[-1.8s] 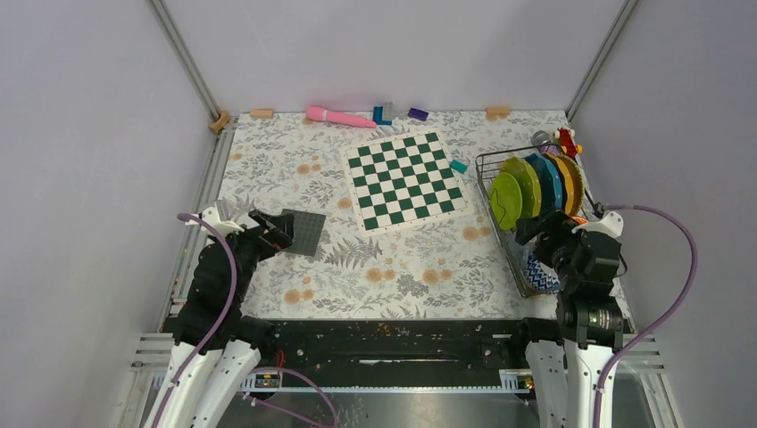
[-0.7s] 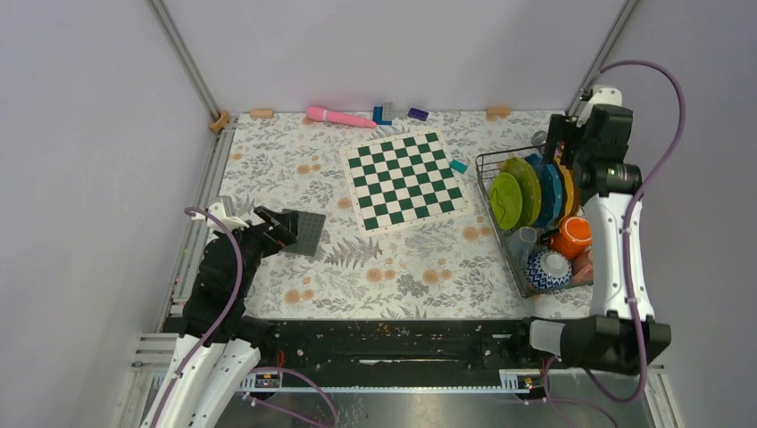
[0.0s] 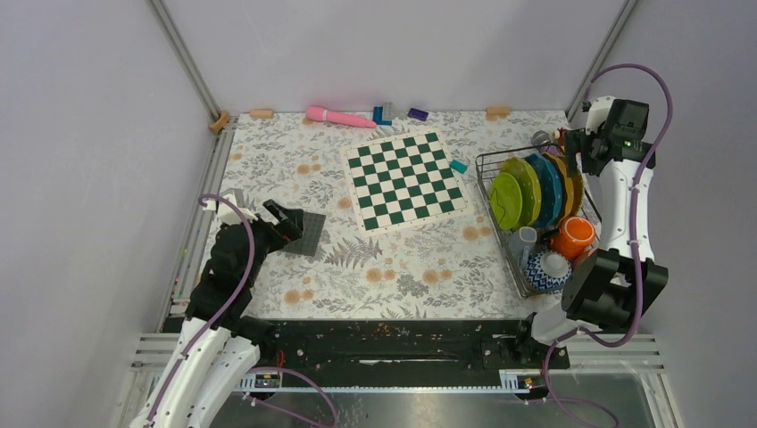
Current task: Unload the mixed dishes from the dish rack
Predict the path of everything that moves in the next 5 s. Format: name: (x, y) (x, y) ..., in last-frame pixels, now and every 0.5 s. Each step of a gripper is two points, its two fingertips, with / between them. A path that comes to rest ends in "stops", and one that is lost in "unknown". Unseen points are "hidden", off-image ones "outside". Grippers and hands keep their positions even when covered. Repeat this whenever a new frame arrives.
woven bamboo plate: (571, 184) (571, 184) (571, 184) (571, 184) (573, 184) (578, 176) (594, 144) (539, 139) (442, 194) (406, 227) (395, 239)
robot's left gripper: (272, 222)/(301, 210) (269, 223)/(298, 209) (270, 223)/(299, 209) (271, 224)/(300, 210) (271, 224)/(300, 210) (270, 225)/(299, 211) (270, 227)/(299, 213) (277, 227)/(306, 214) (321, 220)/(340, 217) (359, 236)/(368, 234) (369, 238)/(370, 238)
robot's right gripper: (575, 169)/(612, 163) (572, 177)/(599, 170) (572, 179)/(590, 175) (574, 181)/(583, 179) (576, 180)/(578, 180) (583, 177)/(585, 176) (624, 139)/(627, 138) (581, 130)/(583, 131) (465, 203)/(466, 203) (425, 234)/(426, 235) (417, 238)/(421, 239)

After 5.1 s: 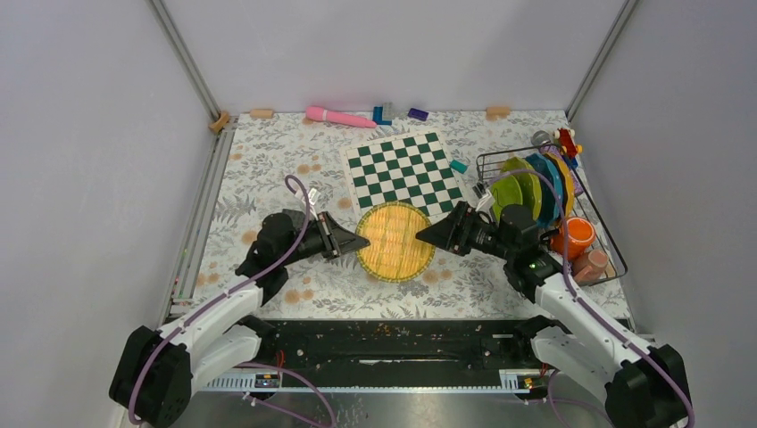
woven bamboo plate: (394, 241) (382, 265) (372, 271) (359, 269) (352, 268) stops
robot's left gripper: (368, 241)/(369, 240) (358, 264)/(358, 264) (350, 277)/(351, 277) (335, 271)/(335, 271) (324, 280)/(328, 277) (311, 281)/(329, 269) (287, 247)/(313, 229) (268, 235)/(295, 217) stops
robot's right gripper: (417, 234)/(427, 239) (447, 225)/(469, 232) (450, 226)/(473, 231) (452, 227)/(475, 233) (455, 227)/(479, 234) (460, 228)/(487, 234) (470, 185)/(508, 180) (486, 195)/(519, 185) (500, 195)/(524, 186) (513, 196)/(526, 191) (522, 194)/(525, 193)

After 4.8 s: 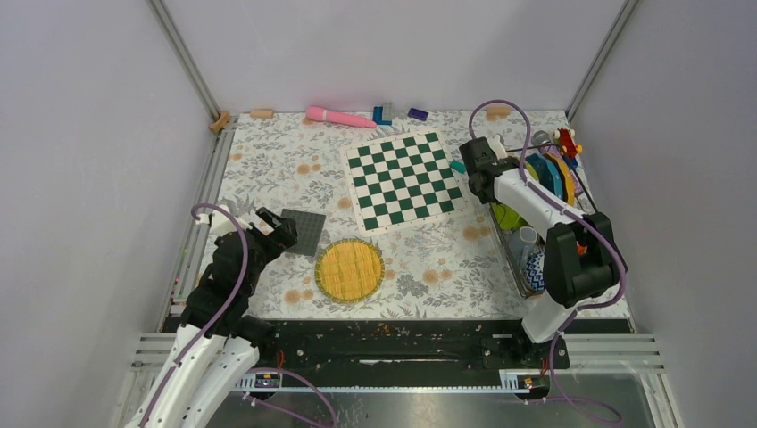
small lime green plate: (506, 201) (507, 200) (510, 199) (495, 188) (440, 211) (398, 243) (400, 245) (392, 257) (387, 261) (380, 260) (359, 264)
robot's left gripper: (265, 237)/(293, 219) (265, 237)/(292, 219) (265, 237)/(293, 219) (269, 238)/(296, 221) (308, 233)/(332, 223) (351, 257)/(372, 251) (343, 258)/(364, 251) (345, 257)/(360, 252) (368, 254)/(368, 254) (358, 256)/(358, 256) (326, 262)/(327, 262)
robot's right gripper: (518, 196)/(526, 193) (522, 192)/(523, 192) (533, 175)/(534, 175) (529, 177)/(530, 177) (459, 223)/(460, 223) (422, 246)/(422, 247) (424, 248)/(425, 248) (417, 258)/(418, 258) (414, 258)/(415, 258) (409, 251)/(432, 255) (429, 237)/(454, 240)

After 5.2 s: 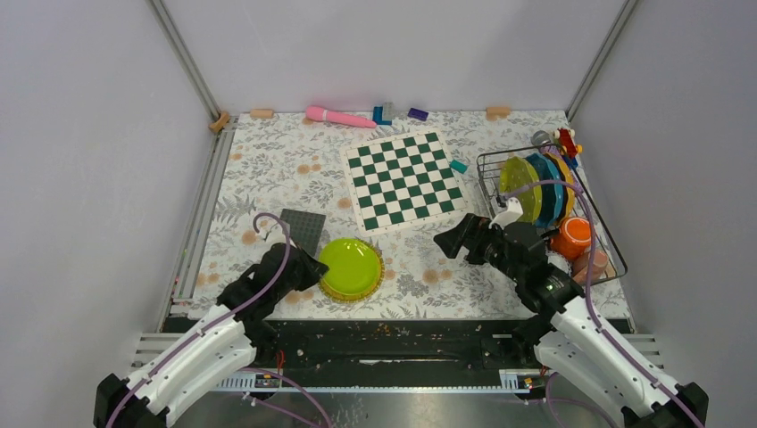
robot's left gripper: (325, 267)/(326, 267) (325, 269)/(328, 267) (319, 272)/(331, 265) (312, 275)/(337, 261) (317, 267)/(343, 253) (330, 251)/(356, 241) (317, 224)/(344, 217) (295, 230)/(325, 219) (291, 231)/(320, 219) stops
robot's right gripper: (435, 237)/(460, 239) (442, 233)/(467, 236) (445, 232)/(471, 235) (446, 232)/(473, 234) (464, 222)/(497, 225) (507, 182)/(547, 188) (511, 183)/(547, 183) (513, 186)/(545, 184) (515, 190)/(538, 188) (525, 189)/(533, 187) (525, 190)/(533, 188)

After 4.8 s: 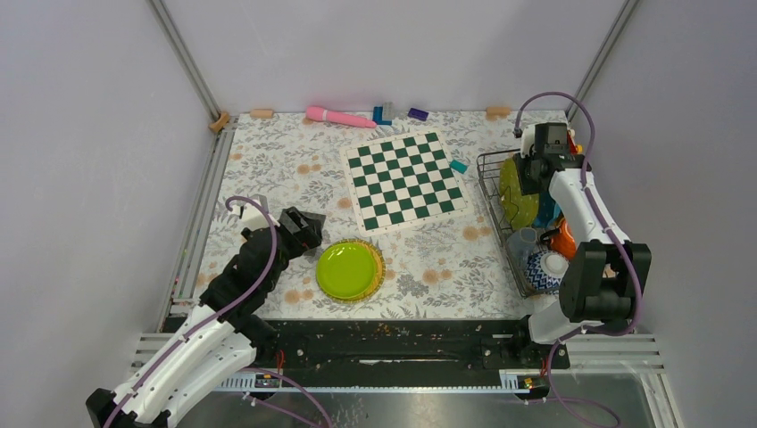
green polka-dot plate: (519, 192) (526, 184) (525, 168) (475, 199) (441, 254) (439, 257) (429, 257) (423, 260) stops
robot's left gripper: (289, 233)/(318, 220) (289, 233)/(318, 220) (290, 233)/(319, 221) (304, 233)/(332, 223) (317, 238)/(346, 229) (319, 243)/(347, 235) (319, 249)/(346, 240) stops
robot's right gripper: (524, 189)/(532, 187) (532, 182)/(541, 179) (537, 168)/(547, 166) (486, 201)/(492, 204) (452, 258)/(458, 261) (451, 259)/(456, 261) (440, 259)/(449, 264) (431, 267)/(447, 273) (431, 270)/(451, 277) (435, 264)/(458, 272) (443, 248)/(469, 254)

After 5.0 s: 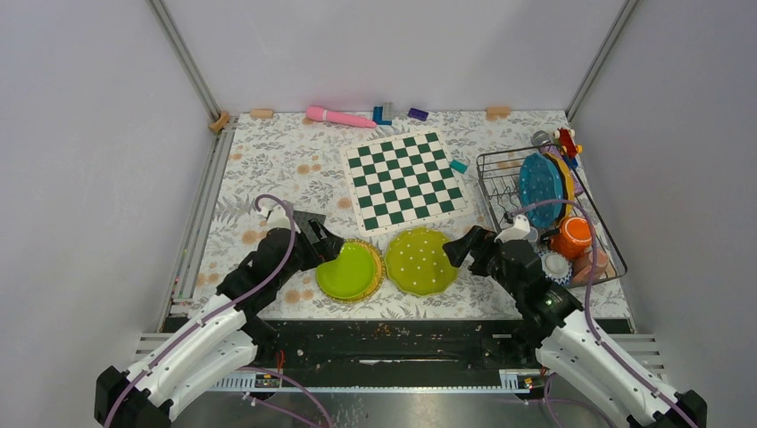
blue polka-dot plate: (541, 190) (541, 190) hidden (541, 190) (541, 190) (540, 190) (537, 191) (535, 191) (536, 188) (531, 178) (506, 175)
robot's right gripper: (444, 245)/(470, 251) (483, 184)/(525, 182) (514, 178)/(552, 166) (526, 182)/(562, 171) (527, 185)/(563, 176) (527, 188)/(561, 180) (527, 191)/(554, 185) (536, 188)/(545, 186) (537, 188)/(545, 186) (543, 176)/(552, 174) (522, 167)/(531, 167)

